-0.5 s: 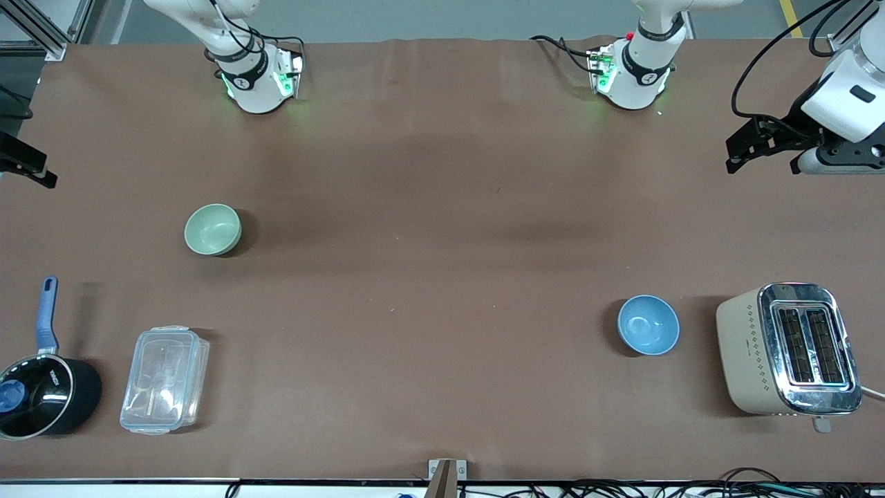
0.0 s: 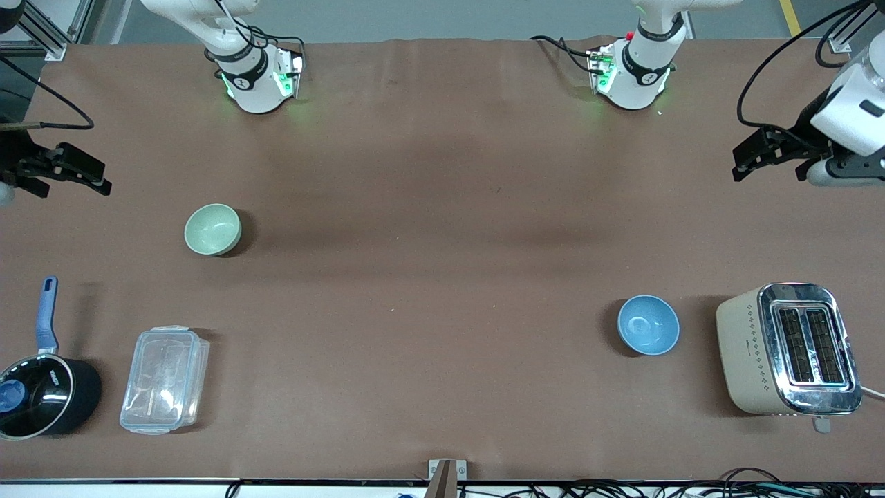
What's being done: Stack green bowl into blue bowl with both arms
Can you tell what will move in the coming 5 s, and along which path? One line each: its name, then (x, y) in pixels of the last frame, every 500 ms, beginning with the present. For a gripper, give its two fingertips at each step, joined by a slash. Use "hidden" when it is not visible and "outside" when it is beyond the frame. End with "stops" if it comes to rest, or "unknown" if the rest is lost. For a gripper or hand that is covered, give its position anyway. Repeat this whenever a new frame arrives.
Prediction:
green bowl: (213, 230) (213, 230) (213, 230) (213, 230) (213, 230) (213, 229) (205, 226) (182, 228) (246, 228) (313, 226) (392, 224)
blue bowl: (649, 325) (649, 325) (649, 325) (649, 325) (646, 325) (617, 317) (533, 291) (448, 260) (430, 255) (416, 250) (416, 250)
robot's left gripper: (735, 178)/(794, 178) (703, 252)/(754, 251) (665, 305)/(708, 305) (663, 321)/(699, 322) (663, 325)/(675, 326) (650, 323)/(653, 323) (559, 291)/(562, 291) (461, 254)/(463, 253) (437, 249)/(440, 249) (442, 274)/(471, 268) (573, 288)/(621, 275)
robot's right gripper: (50, 192)/(107, 190) (44, 195)/(98, 195) (81, 209)/(127, 207) (141, 210)/(176, 210) (172, 227)/(201, 227) (189, 230)/(201, 230) (190, 226)/(192, 226) (143, 231)/(144, 231) (204, 229)/(206, 229) (287, 225)/(289, 225) (365, 224)/(366, 224)

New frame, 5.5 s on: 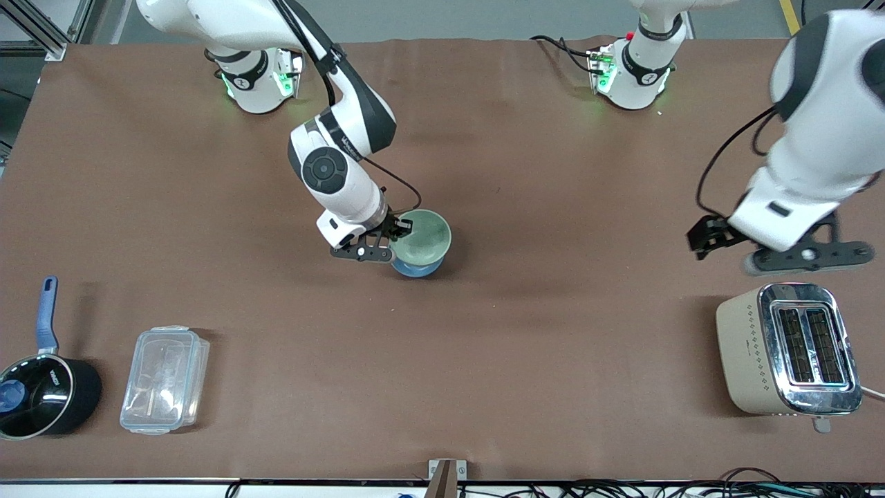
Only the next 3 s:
robot's left gripper: (701, 255)/(761, 250) (756, 215)/(818, 215) (746, 179)/(806, 179) (734, 166)/(795, 168) (731, 167)/(791, 169) stops
robot's right gripper: (393, 237)/(395, 237) (390, 242)/(391, 242) (385, 241)/(395, 243) (353, 231)/(386, 239) (221, 235)/(262, 248) (110, 199)/(155, 206) (22, 171)/(79, 174)

